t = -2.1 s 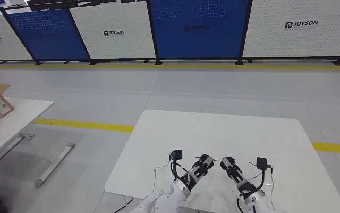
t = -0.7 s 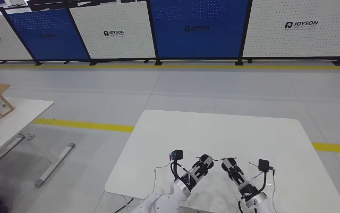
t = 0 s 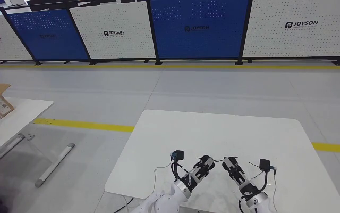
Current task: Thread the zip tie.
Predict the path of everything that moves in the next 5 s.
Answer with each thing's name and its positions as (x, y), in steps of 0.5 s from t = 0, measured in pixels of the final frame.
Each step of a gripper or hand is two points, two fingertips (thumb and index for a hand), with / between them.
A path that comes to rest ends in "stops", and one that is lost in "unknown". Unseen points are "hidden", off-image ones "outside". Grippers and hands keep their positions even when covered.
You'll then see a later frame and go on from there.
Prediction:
black zip tie: (218, 160) (218, 161) (218, 161) (219, 161) (219, 161) (218, 160) (215, 155) (214, 153) (215, 153) (216, 152) (219, 155)
robot's left gripper: (213, 157)/(213, 157) (213, 157)/(213, 157) (215, 159)/(215, 159) (211, 158)/(217, 158) (212, 158)/(215, 158) (214, 158)/(214, 158) (209, 151)/(209, 151) (205, 147)/(205, 146) (209, 149)/(209, 149) (209, 148)/(209, 148) (214, 152)/(214, 152)
robot's right gripper: (224, 157)/(225, 159) (224, 158)/(224, 158) (223, 158)/(223, 159) (225, 158)/(225, 158) (226, 159)/(226, 159) (225, 157)/(225, 158) (224, 161)/(231, 163) (220, 164)/(235, 164) (220, 163)/(240, 162) (217, 164)/(240, 161) (217, 161)/(229, 158)

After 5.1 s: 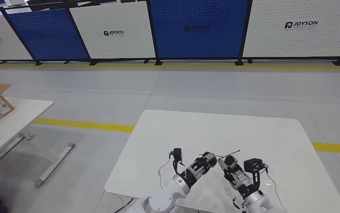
black zip tie: (219, 156) (219, 157) (219, 158) (219, 159) (221, 159) (221, 160) (220, 161) (218, 161) (217, 162) (210, 156) (203, 152)
robot's left gripper: (214, 153)/(214, 153) (215, 154)/(215, 154) (216, 156)/(216, 156) (217, 156)/(217, 156) (217, 156)/(217, 156) (219, 157)/(219, 157) (219, 157)/(219, 157) (220, 157)/(220, 157) (220, 159)/(220, 159) (210, 150)/(210, 150) (203, 150)/(203, 150)
robot's right gripper: (217, 159)/(227, 157) (216, 161)/(225, 158) (218, 159)/(223, 158) (218, 159)/(222, 158) (220, 159)/(220, 159) (218, 160)/(218, 160) (217, 161)/(217, 161) (217, 162)/(218, 162) (217, 162)/(217, 162) (228, 160)/(241, 157) (258, 162)/(275, 163)

